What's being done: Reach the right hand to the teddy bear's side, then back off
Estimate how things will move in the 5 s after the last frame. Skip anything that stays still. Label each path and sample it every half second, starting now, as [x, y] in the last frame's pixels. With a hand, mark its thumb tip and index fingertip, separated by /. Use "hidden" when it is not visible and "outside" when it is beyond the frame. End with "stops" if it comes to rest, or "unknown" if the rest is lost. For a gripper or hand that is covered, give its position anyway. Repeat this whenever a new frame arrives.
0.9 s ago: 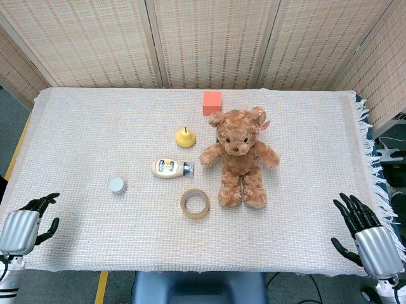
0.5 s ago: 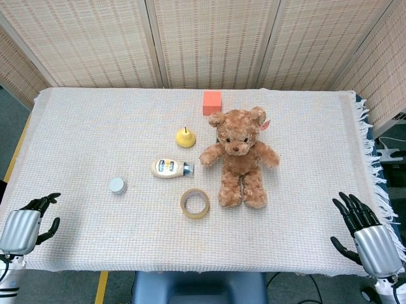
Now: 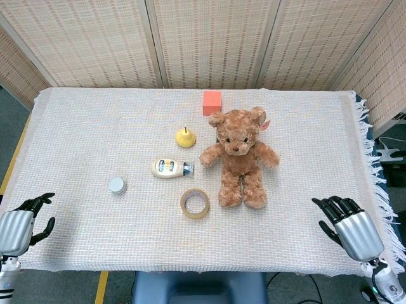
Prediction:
left robot hand: [53, 218]/[55, 194] [53, 219]/[55, 196] [55, 221]/[57, 197] [58, 223]/[61, 199] [59, 224]/[62, 199] [61, 225]/[64, 201] [62, 225]/[65, 201] [62, 226]/[66, 203] stops
right robot hand: [320, 222]/[313, 199] [304, 194]/[295, 172] [290, 182]/[284, 160] [274, 175]/[271, 156] [270, 170]/[267, 148] [266, 168]/[264, 146] [268, 167]/[267, 146] [271, 166]/[270, 148] [274, 164]/[273, 145] [275, 167]/[273, 149] [277, 163]/[276, 144]

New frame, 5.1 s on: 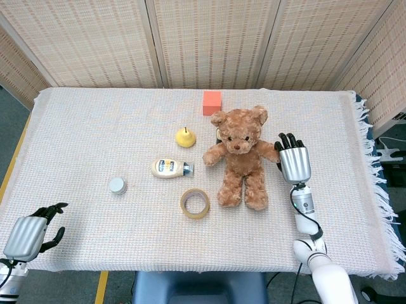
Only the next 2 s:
right robot hand: [278, 162]/[277, 143] [277, 161]/[276, 142] [276, 165]/[274, 146] [278, 160]/[277, 141] [274, 177]/[271, 146]

